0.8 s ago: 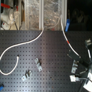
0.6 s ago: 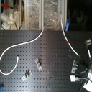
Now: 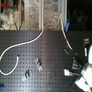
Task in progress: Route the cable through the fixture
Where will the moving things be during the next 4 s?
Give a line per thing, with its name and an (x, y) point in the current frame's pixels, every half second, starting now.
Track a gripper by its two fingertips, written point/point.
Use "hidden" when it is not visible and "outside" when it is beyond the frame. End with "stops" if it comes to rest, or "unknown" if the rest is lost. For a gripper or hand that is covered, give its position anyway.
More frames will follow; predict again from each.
robot's right gripper: (90, 37)/(90, 36) (81, 39)/(81, 39) (80, 45)/(81, 44) (80, 45)/(81, 44) (80, 43)/(81, 42) (82, 43)/(82, 41) (82, 42)/(82, 40) (78, 39)/(78, 38) (76, 39)/(77, 38)

